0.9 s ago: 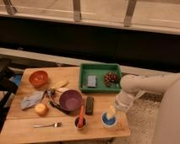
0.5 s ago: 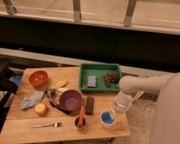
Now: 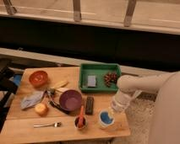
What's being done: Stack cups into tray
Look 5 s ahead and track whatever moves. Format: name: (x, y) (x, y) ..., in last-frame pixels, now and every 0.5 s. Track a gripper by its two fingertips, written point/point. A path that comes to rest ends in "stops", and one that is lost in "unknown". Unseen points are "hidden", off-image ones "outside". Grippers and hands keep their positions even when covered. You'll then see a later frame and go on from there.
white cup with blue interior: (106, 119) (105, 113) (103, 99) (102, 85) (100, 71) (97, 64) (94, 63) (93, 65) (95, 65) (101, 68) (104, 72)
robot's right gripper: (112, 117)/(113, 117) (110, 112)/(111, 111) (111, 89)/(112, 89) (107, 71)/(108, 70) (106, 70)/(107, 69) (103, 62)/(104, 62) (101, 63)/(102, 63) (99, 63)/(100, 63) (99, 64)/(100, 63) (108, 67)/(109, 66) (108, 67)/(109, 67)

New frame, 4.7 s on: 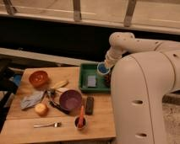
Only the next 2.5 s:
white cup with blue interior: (103, 69) (105, 73) (106, 78) (105, 80) (104, 81) (102, 82)
robot's right gripper: (108, 67)/(109, 67) (109, 68)/(109, 68) (112, 76)/(113, 76) (111, 78)/(112, 78) (108, 82)/(112, 81) (102, 83)/(114, 80)

